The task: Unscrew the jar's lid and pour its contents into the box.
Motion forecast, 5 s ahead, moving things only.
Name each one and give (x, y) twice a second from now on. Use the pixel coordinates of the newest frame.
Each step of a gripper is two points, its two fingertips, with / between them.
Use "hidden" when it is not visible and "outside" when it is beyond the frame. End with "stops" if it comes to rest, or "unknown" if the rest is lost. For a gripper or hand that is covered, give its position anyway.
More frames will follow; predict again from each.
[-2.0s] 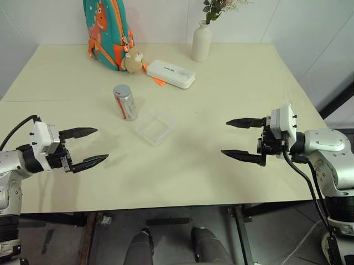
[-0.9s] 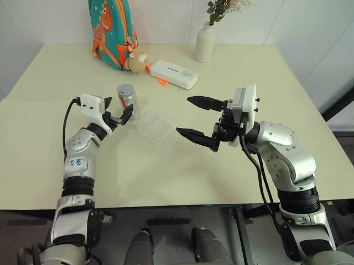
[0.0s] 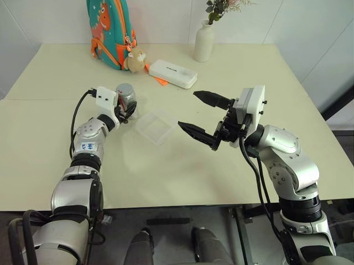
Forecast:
silver jar with red stripe: (128, 104) (128, 88) (146, 117) (157, 123) (158, 124) (157, 127) (157, 130) (157, 130) (160, 125) stops
grey lid with red mark: (124, 91) (123, 74) (144, 101) (155, 107) (156, 108) (156, 111) (156, 115) (156, 115) (159, 109) stops
left gripper: (123, 95)/(137, 102) (126, 81)/(138, 88) (146, 110)/(153, 123) (155, 115)/(162, 129) (157, 115)/(165, 128) (157, 117)/(165, 133) (157, 120)/(164, 137) (157, 120)/(164, 138) (159, 116)/(168, 132) stops
right gripper: (193, 93)/(178, 122) (192, 93)/(177, 121) (159, 89)/(142, 116) (154, 93)/(138, 117) (154, 88)/(140, 109) (154, 88)/(144, 113) (153, 87)/(149, 116) (156, 79)/(151, 108) (145, 85)/(135, 114) (146, 84)/(137, 114) (150, 84)/(144, 114)

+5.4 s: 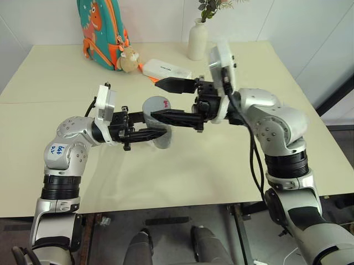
silver jar with red stripe: (159, 124) (159, 124) (159, 125) (159, 125) (159, 125) (159, 125) (158, 125) (132, 110) (130, 104) (119, 88) (117, 92)
grey lid with red mark: (157, 108) (157, 108) (157, 108) (157, 109) (157, 109) (157, 108) hidden (227, 121) (224, 142) (224, 142) (228, 145)
left gripper: (158, 115)/(167, 131) (158, 115)/(167, 131) (158, 116)/(167, 132) (158, 116)/(167, 132) (158, 116)/(167, 132) (158, 116)/(167, 132) (157, 116)/(165, 132) (132, 104)/(142, 115) (129, 98)/(139, 108) (118, 83)/(128, 92) (117, 84)/(126, 96)
right gripper: (154, 84)/(150, 114) (161, 82)/(155, 111) (177, 77)/(170, 105) (170, 77)/(164, 105) (147, 87)/(141, 116) (146, 92)/(141, 115) (152, 31)/(145, 39) (226, 112)/(213, 122) (227, 128)/(212, 137) (207, 113)/(195, 134) (196, 109)/(185, 134)

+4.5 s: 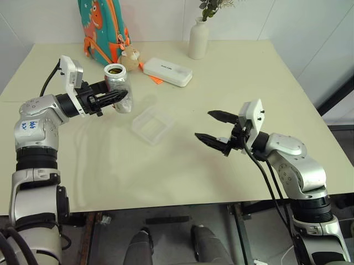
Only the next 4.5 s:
silver jar with red stripe: (119, 88) (117, 92) (126, 75) (145, 74) (145, 74) (104, 81) (64, 109) (55, 118) (55, 118) (53, 119)
left gripper: (118, 83)/(128, 92) (117, 84)/(126, 96) (126, 78)/(133, 69) (146, 72)/(153, 72) (147, 70)/(154, 74) (99, 77)/(112, 81) (54, 106)/(70, 105) (46, 117)/(71, 117) (40, 138)/(67, 139) (82, 127)/(102, 145)
right gripper: (207, 113)/(195, 134) (196, 109)/(185, 134) (198, 111)/(185, 135) (197, 108)/(183, 130) (198, 107)/(183, 128) (200, 108)/(185, 130) (199, 110)/(185, 134) (197, 114)/(185, 137) (196, 115)/(184, 138) (203, 115)/(193, 140)

